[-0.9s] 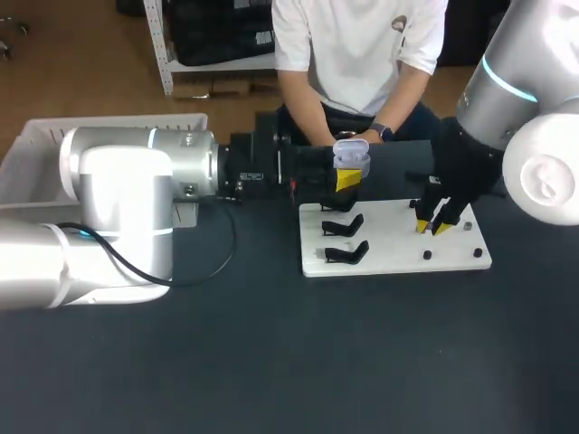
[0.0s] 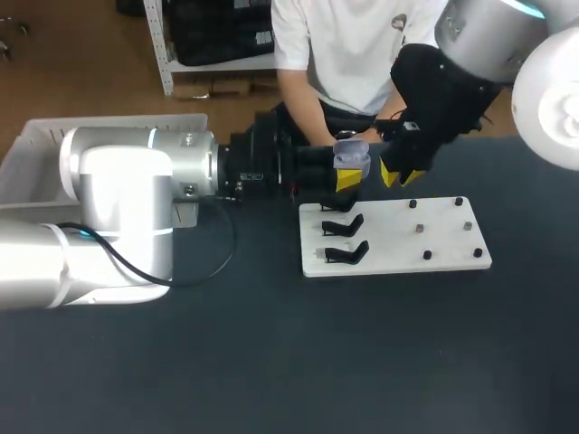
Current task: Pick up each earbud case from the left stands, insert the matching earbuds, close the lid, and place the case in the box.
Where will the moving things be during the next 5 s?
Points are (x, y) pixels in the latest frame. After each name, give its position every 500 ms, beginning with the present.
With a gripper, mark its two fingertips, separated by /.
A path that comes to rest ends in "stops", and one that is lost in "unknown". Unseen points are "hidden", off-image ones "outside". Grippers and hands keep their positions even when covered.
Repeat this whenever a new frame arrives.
lavender earbud: (396, 184) (365, 156) (363, 154) (363, 154) (359, 155) (355, 156) (350, 158) (350, 159) stops
robot's right gripper: (391, 182)/(401, 181) (361, 152)/(370, 149) (357, 150)/(367, 147) (357, 150)/(367, 147) (353, 151)/(362, 148) (349, 151)/(357, 147) (344, 153)/(352, 149) (346, 156)/(354, 151) (348, 156)/(356, 151) (344, 158)/(352, 153) (345, 161)/(352, 156)

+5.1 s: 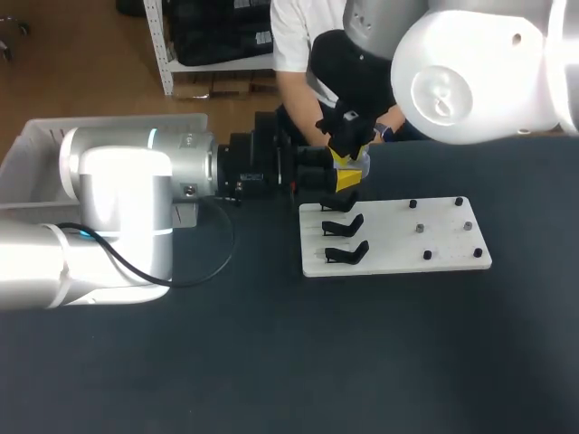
lavender earbud case: (352, 161) (351, 161) (351, 161) (351, 161) (352, 161) (351, 160) (351, 160) (351, 161) (327, 152) (267, 129) (206, 105)
robot's left gripper: (358, 162)/(359, 173) (357, 162)/(359, 173) (356, 163)/(358, 173) (357, 162)/(359, 173) (358, 162)/(359, 172) (357, 162)/(359, 173) (357, 162)/(359, 173) (357, 162)/(359, 173) (357, 162)/(359, 173) (322, 139)/(325, 150) (211, 105)/(217, 115)
robot's right gripper: (344, 162)/(352, 157) (342, 160)/(350, 155) (342, 162)/(349, 157) (339, 163)/(351, 155) (336, 163)/(353, 152) (328, 146)/(348, 134) (337, 123)/(360, 113) (349, 139)/(370, 131) (352, 143)/(376, 135) (393, 127)/(445, 122) (407, 169)/(466, 166)

